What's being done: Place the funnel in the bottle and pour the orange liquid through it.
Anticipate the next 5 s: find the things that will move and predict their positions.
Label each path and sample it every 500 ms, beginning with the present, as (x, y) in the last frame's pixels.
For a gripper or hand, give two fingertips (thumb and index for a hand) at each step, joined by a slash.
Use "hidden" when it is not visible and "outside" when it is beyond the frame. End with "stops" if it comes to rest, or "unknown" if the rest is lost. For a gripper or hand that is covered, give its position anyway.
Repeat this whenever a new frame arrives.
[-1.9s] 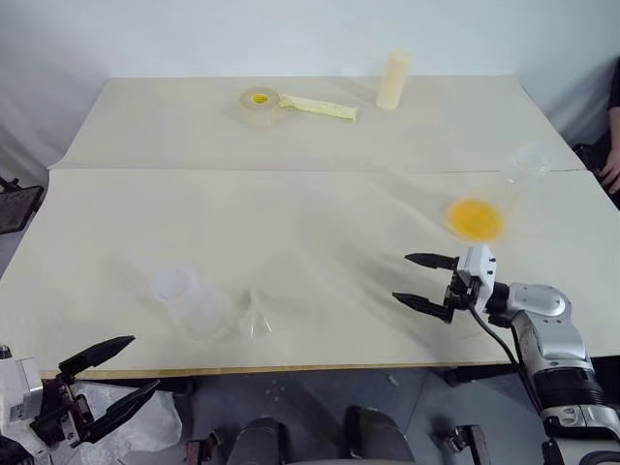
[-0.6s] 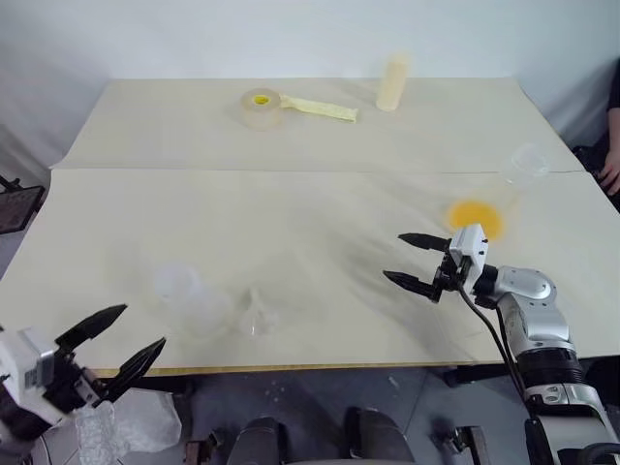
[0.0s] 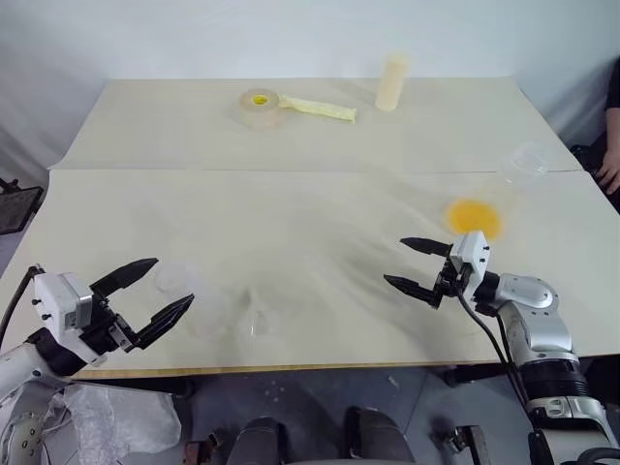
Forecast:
translucent plastic conical flask: (192, 304) (194, 298) (227, 215) (314, 217) (355, 221) stops
left gripper: (159, 260)/(195, 294) (180, 264)/(201, 285) (220, 186)/(237, 210) (313, 191)/(325, 216) (351, 195)/(361, 222) (336, 194)/(348, 227) (321, 194)/(335, 232) (229, 227)/(252, 261) (181, 274)/(213, 305) (218, 286)/(251, 319) (237, 279)/(267, 314)
right gripper: (399, 240)/(384, 275) (401, 236)/(383, 271) (413, 216)/(385, 245) (433, 230)/(400, 257) (445, 236)/(409, 263) (447, 234)/(410, 261) (449, 231)/(412, 259) (442, 236)/(410, 266) (419, 257)/(401, 296) (396, 271)/(393, 317) (387, 275)/(386, 321)
human hand: (597, 176)/(600, 186) (599, 177)/(602, 187) (597, 177)/(603, 186) outside outside outside (605, 181)/(610, 189) (601, 180)/(605, 190) outside (610, 185)/(615, 193) (610, 185)/(615, 193)

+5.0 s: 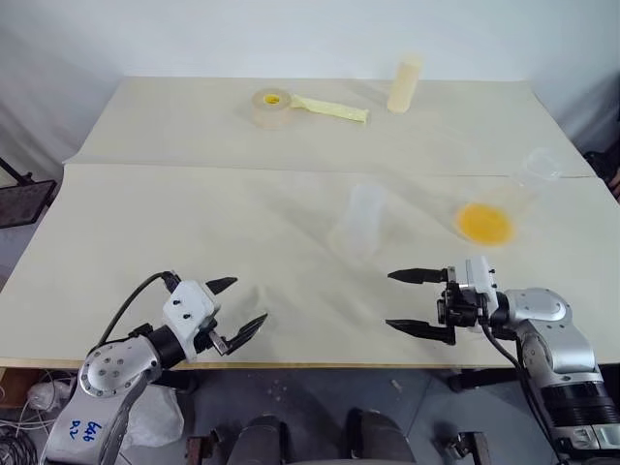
small clear funnel: (258, 316) (259, 308) (254, 262) (294, 194) (331, 160) (339, 170) (344, 169) (338, 168) (339, 166) (348, 186) (366, 177)
left gripper: (237, 279)/(267, 314) (256, 286)/(261, 294) (254, 243)/(258, 247) (294, 177)/(297, 180) (330, 146)/(333, 150) (339, 156)/(342, 161) (342, 152)/(345, 157) (333, 150)/(336, 155) (336, 149)/(339, 153) (344, 172)/(347, 176) (364, 158)/(366, 163)
right gripper: (387, 275)/(386, 321) (388, 276)/(384, 321) (399, 258)/(391, 303) (406, 243)/(393, 286) (414, 241)/(394, 280) (419, 243)/(394, 282) (419, 245)/(394, 283) (419, 238)/(394, 276) (419, 237)/(393, 275) (421, 245)/(395, 282) (423, 246)/(396, 283)

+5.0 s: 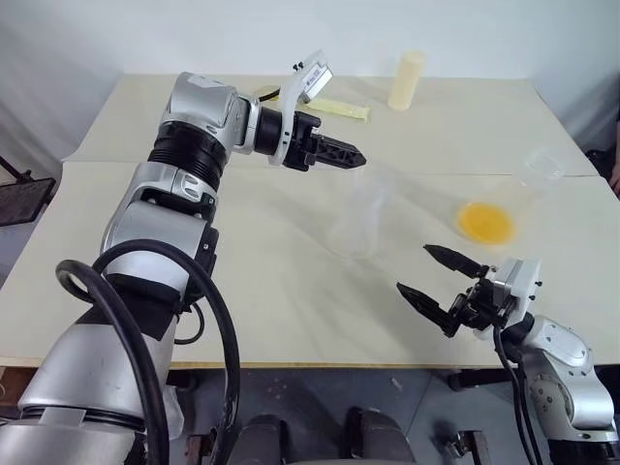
large clear glass flask: (504, 201) (504, 201) (504, 201) (504, 201) (504, 201) (487, 191) (458, 176) (439, 161) (438, 128) (441, 115) (445, 105)
left gripper: (364, 158)/(366, 163) (309, 168)/(318, 190) (269, 183)/(280, 226) (272, 193)/(281, 242) (272, 193)/(282, 242) (271, 189)/(283, 238) (271, 185)/(283, 234) stops
right gripper: (423, 246)/(396, 283) (476, 244)/(437, 272) (544, 244)/(491, 258) (560, 213)/(507, 219) (561, 181)/(508, 183) (532, 156)/(482, 165) (488, 134)/(444, 154) (436, 137)/(409, 148) (396, 159)/(398, 122) stops

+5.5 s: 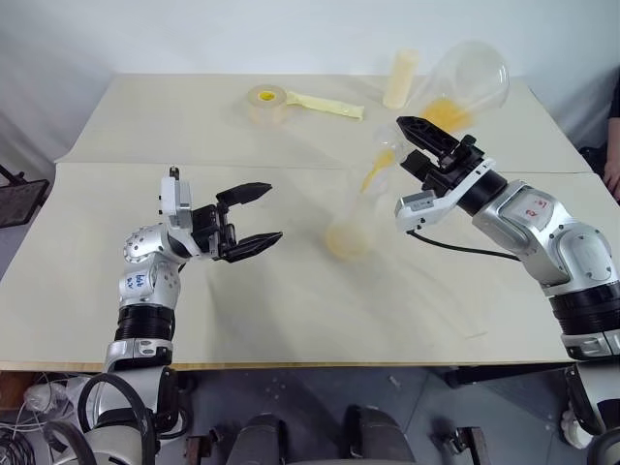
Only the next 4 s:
large clear glass flask: (449, 96) (450, 97) (446, 94) (443, 87) (444, 82) (449, 94) (465, 164) (469, 191) (470, 195)
left gripper: (272, 186)/(283, 233) (273, 185)/(283, 232) (274, 185)/(285, 232) (273, 184)/(285, 231) (273, 184)/(284, 230) (273, 184)/(286, 229) (279, 191)/(295, 227) (272, 196)/(293, 224) (272, 199)/(292, 225)
right gripper: (398, 163)/(396, 119) (399, 165)/(395, 124) (398, 165)/(392, 126) (395, 159)/(388, 123) (396, 158)/(388, 123) (411, 153)/(400, 123) (488, 139)/(451, 145) (524, 152)/(474, 156) (536, 111)/(482, 118)

